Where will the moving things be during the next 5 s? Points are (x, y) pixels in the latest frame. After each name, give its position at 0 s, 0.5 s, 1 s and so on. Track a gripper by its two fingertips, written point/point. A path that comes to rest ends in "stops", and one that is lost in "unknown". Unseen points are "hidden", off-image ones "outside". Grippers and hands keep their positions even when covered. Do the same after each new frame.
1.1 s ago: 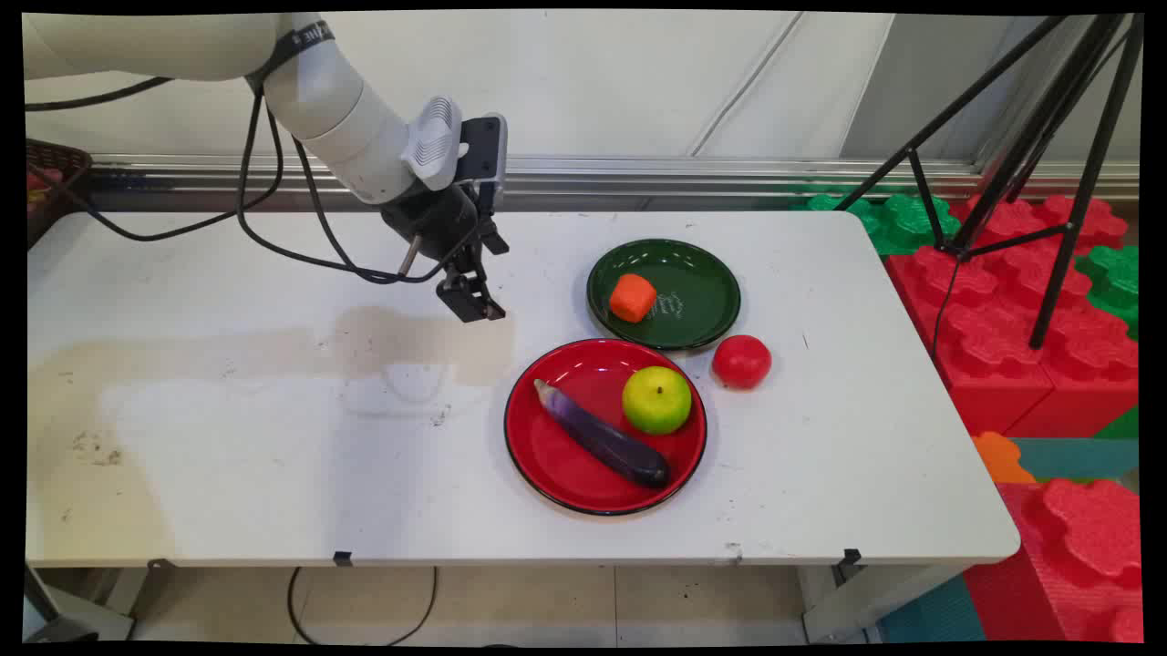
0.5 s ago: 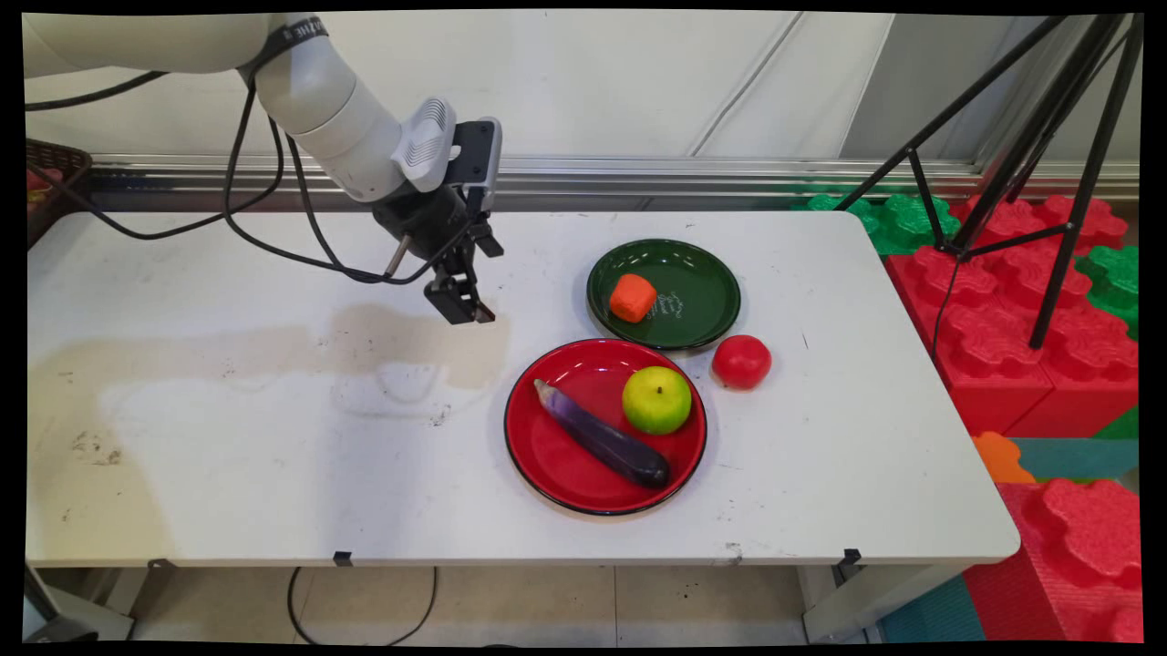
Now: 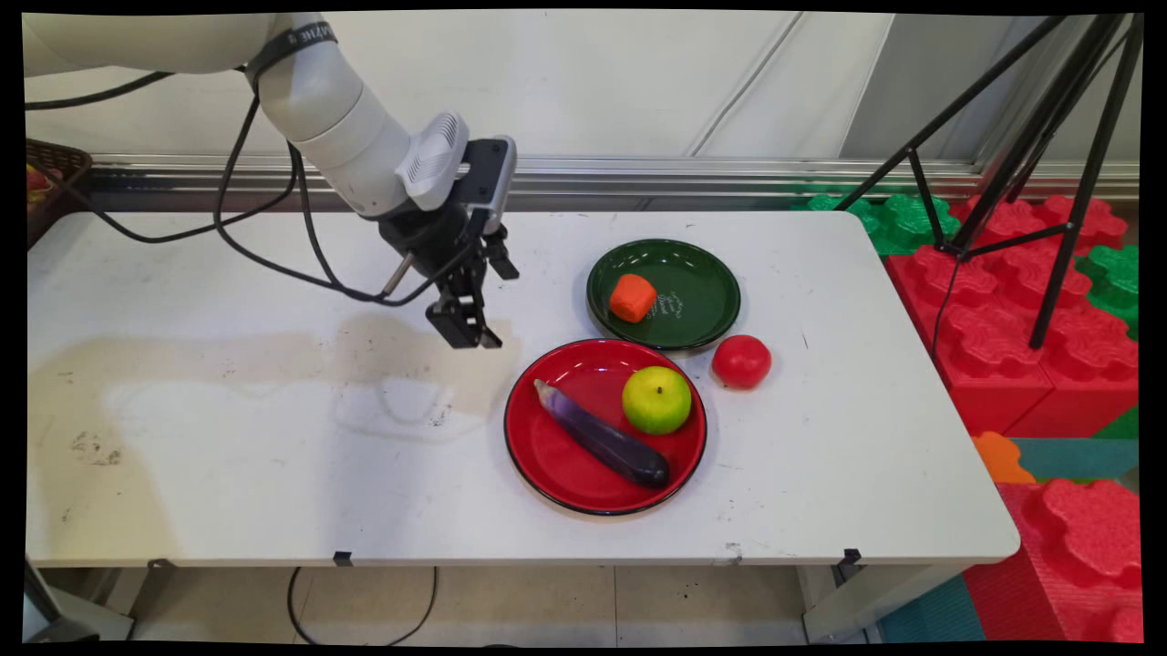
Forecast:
purple eggplant: (605, 437) (605, 437) (605, 437) (605, 437) (605, 435) (604, 432) (601, 421) (580, 349) (560, 277) (542, 229) (527, 209)
black robot gripper: (498, 344)/(514, 277) (511, 391)/(537, 320) (531, 428)/(562, 357) (557, 450)/(587, 383) (565, 445)/(590, 392) (573, 441)/(592, 401) (578, 428)/(592, 399) (562, 361)/(571, 331) (546, 293)/(551, 262) (533, 247)/(532, 217) (522, 225)/(515, 197)

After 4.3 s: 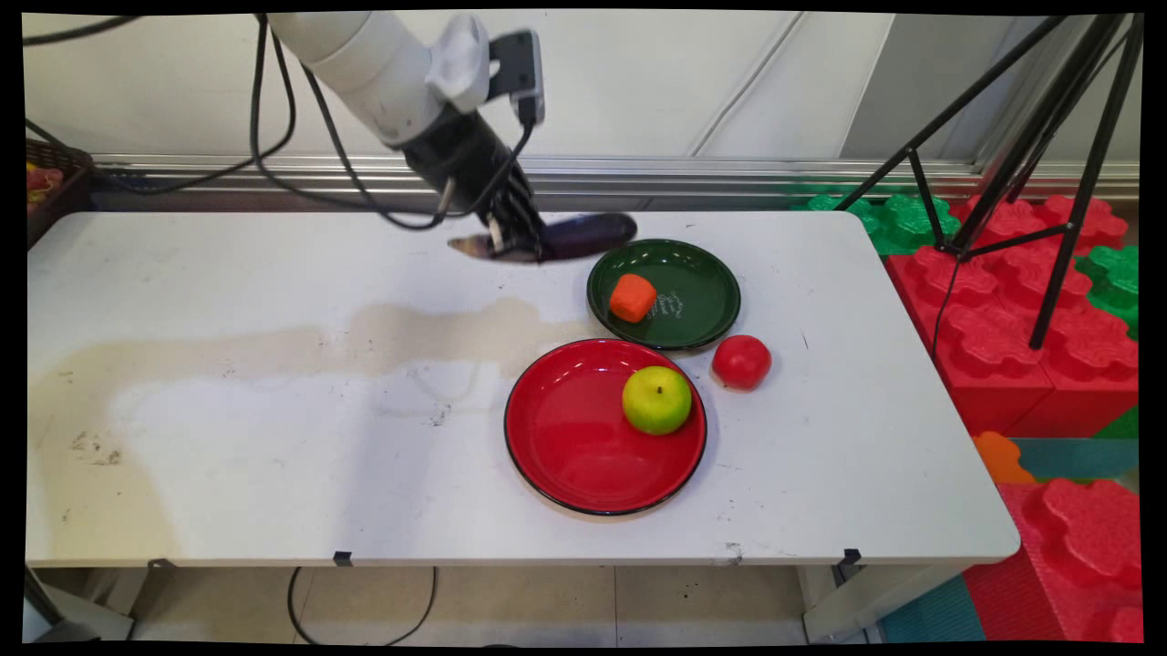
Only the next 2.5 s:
purple eggplant: (549, 239) (534, 218) (518, 198) (506, 214) (502, 244) (499, 261)
black robot gripper: (538, 257)/(540, 226) (527, 235)/(523, 206) (517, 213)/(506, 186) (510, 227)/(495, 202) (506, 254)/(493, 230) (501, 272)/(488, 248)

